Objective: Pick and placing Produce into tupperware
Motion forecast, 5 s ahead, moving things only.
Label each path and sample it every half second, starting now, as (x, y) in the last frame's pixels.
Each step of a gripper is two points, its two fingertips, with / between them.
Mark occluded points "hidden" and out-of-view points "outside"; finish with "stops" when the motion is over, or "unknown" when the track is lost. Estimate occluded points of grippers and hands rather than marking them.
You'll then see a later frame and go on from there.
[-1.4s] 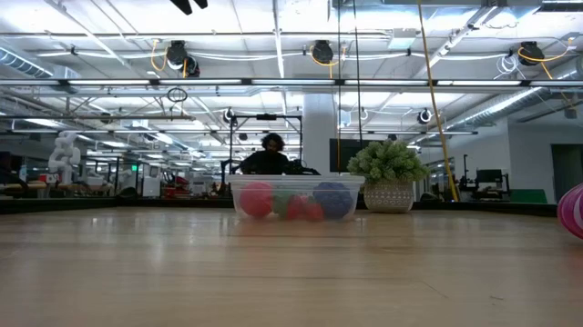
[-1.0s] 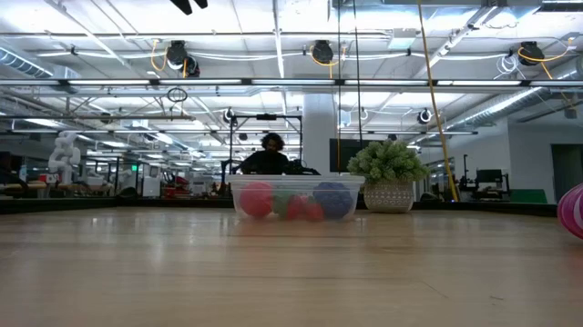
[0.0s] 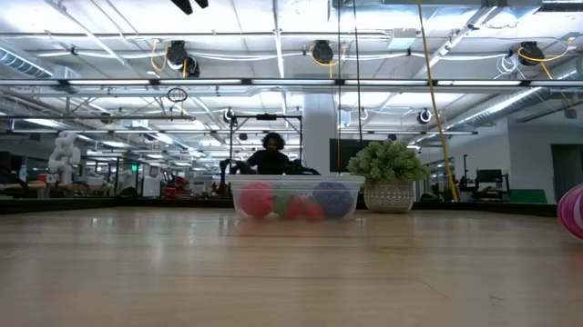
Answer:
purple striped toy onion: (581, 211) (580, 211) (578, 211) (577, 210) (575, 209) (534, 146) (472, 95) (378, 61) (318, 76) (301, 124) (301, 152)
robot's right gripper: outside outside outside outside outside outside/(581, 182) (476, 52)/(453, 84) (378, 47)/(374, 69) (319, 59)/(323, 73) (301, 122)/(305, 126) (299, 156)/(304, 156)

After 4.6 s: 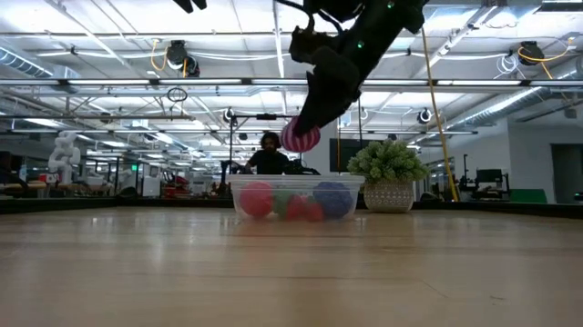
purple striped toy onion: (300, 134) (301, 156) (302, 175) (304, 181) (303, 185) stops
robot's left gripper: (193, 13)/(206, 11) (193, 13)/(206, 11) (193, 13)/(206, 11) (193, 13)/(206, 11) (193, 13)/(206, 11) (194, 12)/(206, 11) (192, 7)/(202, 5) outside outside (145, 68)/(136, 48) (174, 106)/(168, 89)
robot's right gripper: (299, 128)/(304, 132) (299, 158)/(303, 158) (303, 176)/(308, 174) (300, 178)/(305, 176) (298, 177)/(304, 176) (292, 153)/(296, 153) (340, 11)/(340, 27) outside (505, 4)/(470, 38) (507, 52)/(471, 83) (459, 89)/(443, 108)

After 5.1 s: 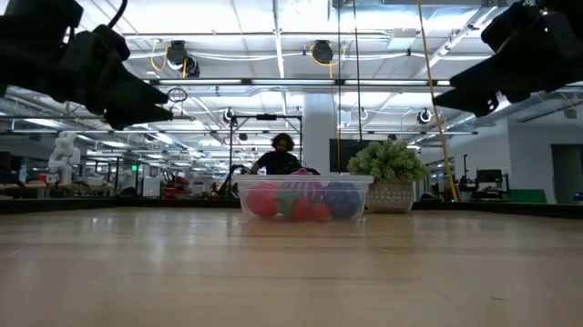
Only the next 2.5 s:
robot's left gripper: (174, 114)/(168, 98) (165, 90)/(154, 70) (150, 86)/(132, 66) (147, 80)/(126, 59) stops
robot's right gripper: (454, 80)/(438, 100) (469, 60)/(452, 81) (465, 62)/(449, 82) (465, 74)/(446, 90) (472, 78)/(449, 103) (472, 79)/(449, 103)

